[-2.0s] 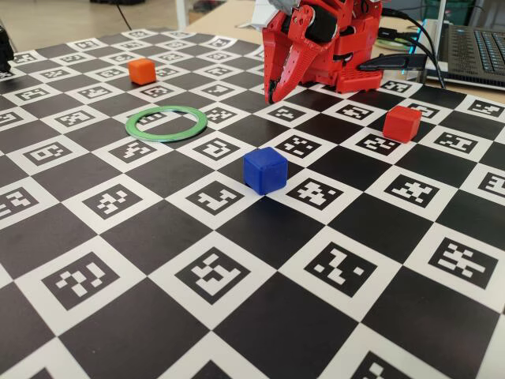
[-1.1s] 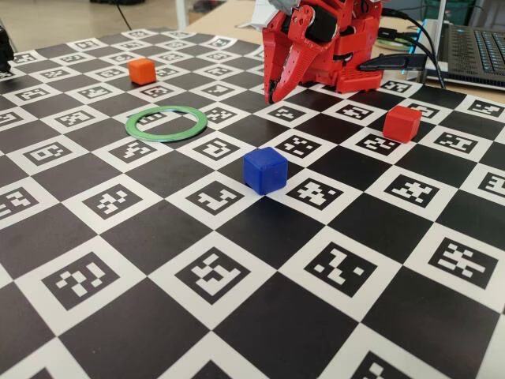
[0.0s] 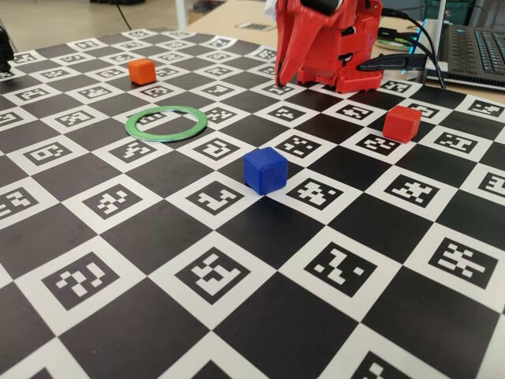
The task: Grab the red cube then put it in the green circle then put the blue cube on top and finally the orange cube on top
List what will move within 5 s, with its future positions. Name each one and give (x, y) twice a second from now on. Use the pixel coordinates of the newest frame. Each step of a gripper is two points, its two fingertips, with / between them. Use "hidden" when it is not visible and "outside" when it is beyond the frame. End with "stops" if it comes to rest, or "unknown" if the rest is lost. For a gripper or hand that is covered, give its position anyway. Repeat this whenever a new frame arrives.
red robot gripper: (282, 86)/(278, 85) outside outside outside outside (400, 103)/(433, 98) (401, 112)/(433, 106) (385, 131)/(418, 120) (373, 142)/(411, 126) (384, 149)/(409, 129) (391, 149)/(409, 130)

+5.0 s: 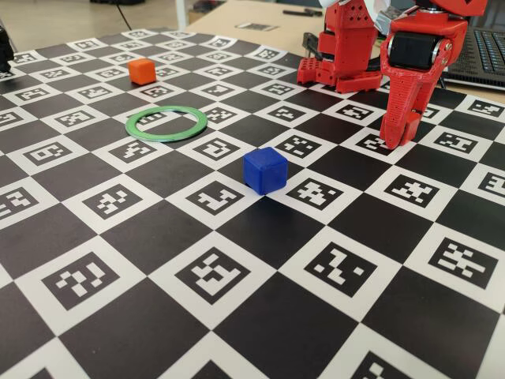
red cube: (399, 127) (398, 130) (355, 122) (268, 66) (197, 36) (161, 58) (162, 88) (167, 106) (170, 111) stops
red robot gripper: (391, 149)/(409, 130) (394, 150)/(407, 131) (350, 142)/(366, 125) (262, 86)/(279, 73) (186, 55)/(213, 45) (147, 78)/(180, 68) (149, 108)/(181, 96) (155, 124)/(185, 113) (158, 130)/(187, 118) (160, 131)/(189, 119) (149, 131)/(189, 118)

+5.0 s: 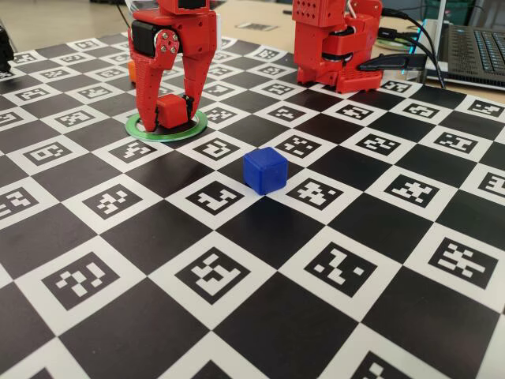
blue cube: (265, 171) (265, 171) (265, 171) (265, 171) (265, 171) (265, 171) (265, 171) (265, 171) (264, 168) (260, 163) (228, 120)
red robot gripper: (149, 131)/(189, 118) (124, 113)/(185, 99) (131, 14)/(207, 19) (200, 48)/(273, 45) (220, 154)/(289, 129) (223, 191)/(288, 161) (212, 194)/(289, 169) (204, 189)/(290, 172) (217, 189)/(287, 173) (238, 183)/(279, 166) (209, 139)/(246, 125)

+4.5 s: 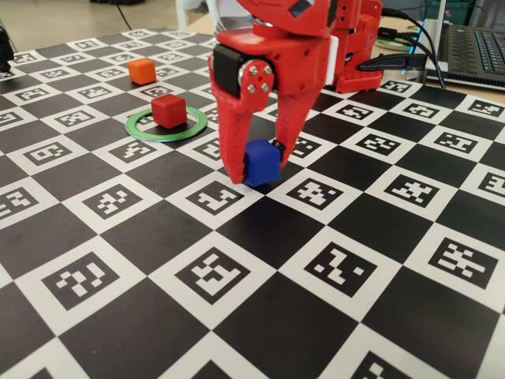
blue cube: (260, 163) (228, 120) (196, 76) (175, 55) (171, 66) (167, 78) (165, 83) stops
red robot gripper: (238, 183)/(279, 166) (209, 139)/(246, 125) (179, 95)/(212, 84) (159, 73)/(190, 63) (155, 84)/(186, 73) (151, 94)/(182, 84) (140, 80)/(180, 71) (126, 49)/(179, 44) (111, 19)/(178, 17) outside (99, 39)/(148, 34)

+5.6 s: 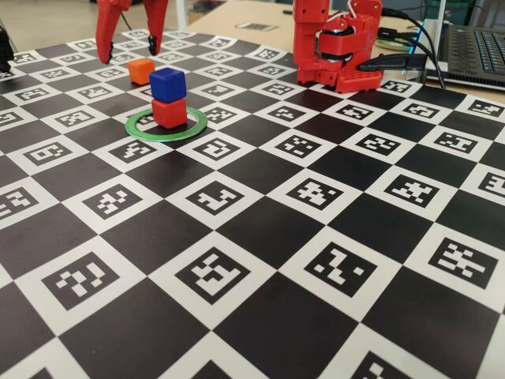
orange cube: (142, 71) (142, 71) (142, 71) (142, 71) (142, 71) (142, 46) (142, 21) (150, 11) (172, 22) (173, 41) (168, 52)
red robot gripper: (105, 63)/(155, 54) (111, 85)/(159, 73) (109, 85)/(157, 74) (113, 86)/(156, 75) (119, 88)/(155, 75) (122, 62)/(155, 51) (126, 37)/(155, 28) (135, 27)/(164, 19) (153, 41)/(187, 31) (155, 59)/(190, 50) (151, 70)/(184, 60)

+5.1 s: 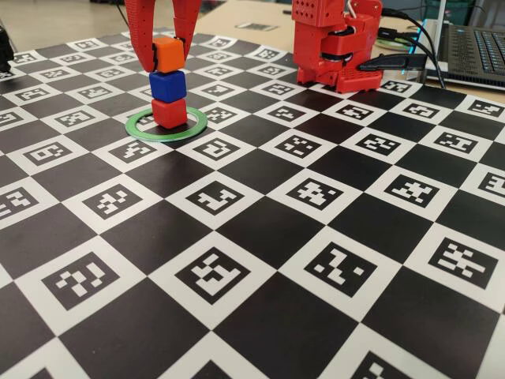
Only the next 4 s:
red robot gripper: (150, 73)/(183, 62) (137, 75)/(184, 64) (127, 77)/(184, 65) outside outside outside (265, 94)/(260, 94) (273, 103)/(267, 102) (275, 103)/(269, 103)

